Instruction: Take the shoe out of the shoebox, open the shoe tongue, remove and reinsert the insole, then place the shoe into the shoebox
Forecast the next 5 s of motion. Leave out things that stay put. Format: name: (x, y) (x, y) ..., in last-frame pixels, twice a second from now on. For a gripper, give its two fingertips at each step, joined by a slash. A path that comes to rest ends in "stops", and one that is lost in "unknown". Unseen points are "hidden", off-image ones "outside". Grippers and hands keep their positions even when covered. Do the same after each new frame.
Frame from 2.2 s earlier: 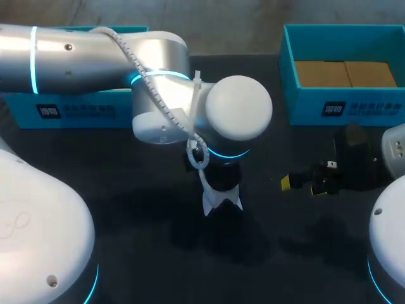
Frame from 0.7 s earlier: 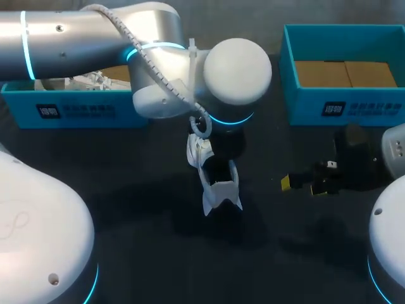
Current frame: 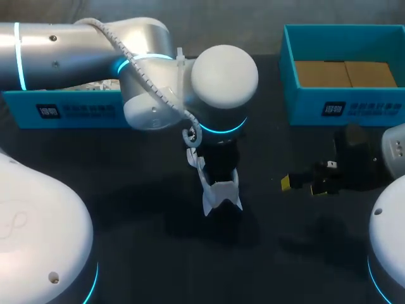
white and beige sneaker: (213, 167) (213, 167) (213, 167) (213, 167) (213, 167) (213, 167) (213, 167) (213, 166) (213, 166) (212, 159) (210, 144)
robot's left gripper: (218, 150)/(205, 153) (221, 144)/(207, 148) (225, 147)/(212, 153) (220, 137)/(205, 157) (217, 137)/(211, 170) (212, 159)/(212, 194) (212, 174)/(216, 208) (220, 178)/(225, 208) (225, 183)/(230, 209) (225, 191)/(228, 205) (224, 196)/(225, 202)

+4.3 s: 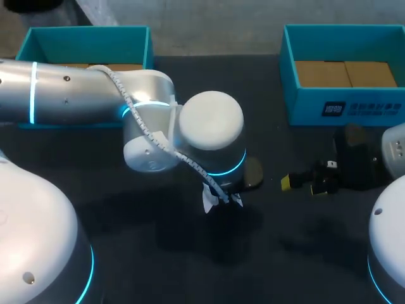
white and beige sneaker: (213, 165) (211, 151) (209, 137) (206, 122) (205, 107) (204, 101) (194, 90) (172, 69) (143, 54) (112, 43) (89, 31)
robot's left gripper: (225, 186)/(229, 208) (226, 197)/(227, 202) (222, 192)/(223, 198) (219, 174)/(220, 180) (218, 163)/(219, 170) (216, 162)/(217, 169) (212, 156)/(213, 162) (179, 122)/(180, 128) (146, 99)/(147, 105) (113, 82)/(114, 87) (92, 70)/(93, 75)

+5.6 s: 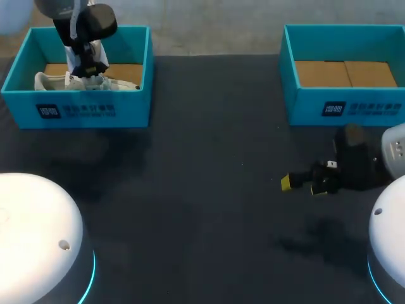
white and beige sneaker: (85, 29) (66, 25) (41, 17) (36, 12) (32, 8) (31, 7) (46, 7) (59, 10) (65, 12) (67, 13) (67, 17)
robot's left gripper: (90, 64)/(91, 69) (70, 62)/(71, 67) (51, 51)/(52, 56) (43, 40)/(45, 44) (41, 32)/(43, 35) (37, 30)/(39, 33) (43, 32)/(42, 35) (34, 32)/(31, 35) (33, 28)/(28, 30) (32, 26)/(27, 28) (16, 24)/(10, 24)

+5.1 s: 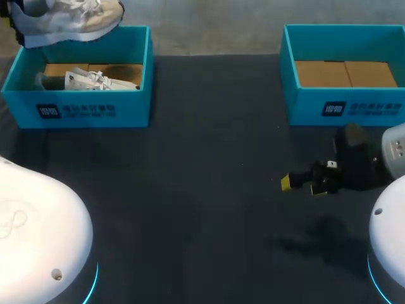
white and beige sneaker: (66, 18) (67, 22) (69, 23) (71, 28) (73, 34) (78, 45) (80, 47) (80, 43) (81, 34) (81, 28) (90, 30)
robot's left gripper: (15, 24)/(9, 24) (15, 24)/(10, 23) (17, 24)/(11, 23) (17, 24)/(11, 24) (22, 35)/(17, 34) (29, 45)/(23, 44) (30, 47)/(25, 46) (31, 42)/(25, 41) (30, 33)/(24, 32) (30, 27)/(25, 26) (45, 26)/(39, 25)

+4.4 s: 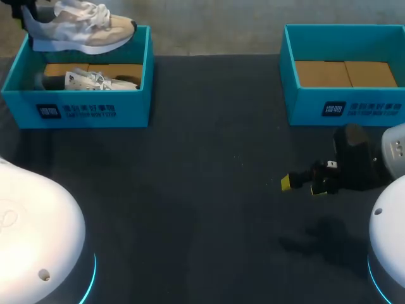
white and beige sneaker: (79, 28) (88, 30) (98, 32) (101, 30) (94, 21) (88, 13) (82, 15) (76, 21) (76, 31) (84, 44) (90, 51)
robot's left gripper: (29, 27)/(23, 26) (43, 26)/(38, 25) (52, 30)/(47, 28) (56, 34)/(51, 33) (52, 28)/(46, 27) (38, 14)/(33, 14) (31, 16)/(26, 16) (24, 22)/(18, 21) (26, 29)/(21, 28) (36, 41)/(31, 40) (43, 50)/(38, 49)

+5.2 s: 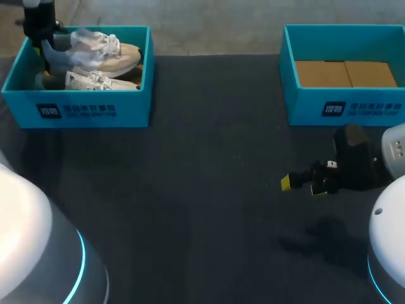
white and beige sneaker: (92, 54) (94, 60) (96, 65) stops
robot's left gripper: (46, 54)/(41, 53) (52, 62)/(47, 62) (54, 68)/(48, 67) (64, 61)/(39, 57) (61, 46)/(33, 44) (59, 47)/(30, 44) (55, 57)/(26, 54) (49, 66)/(20, 63) (48, 75)/(25, 73) (45, 81)/(28, 80) (47, 87)/(31, 86)

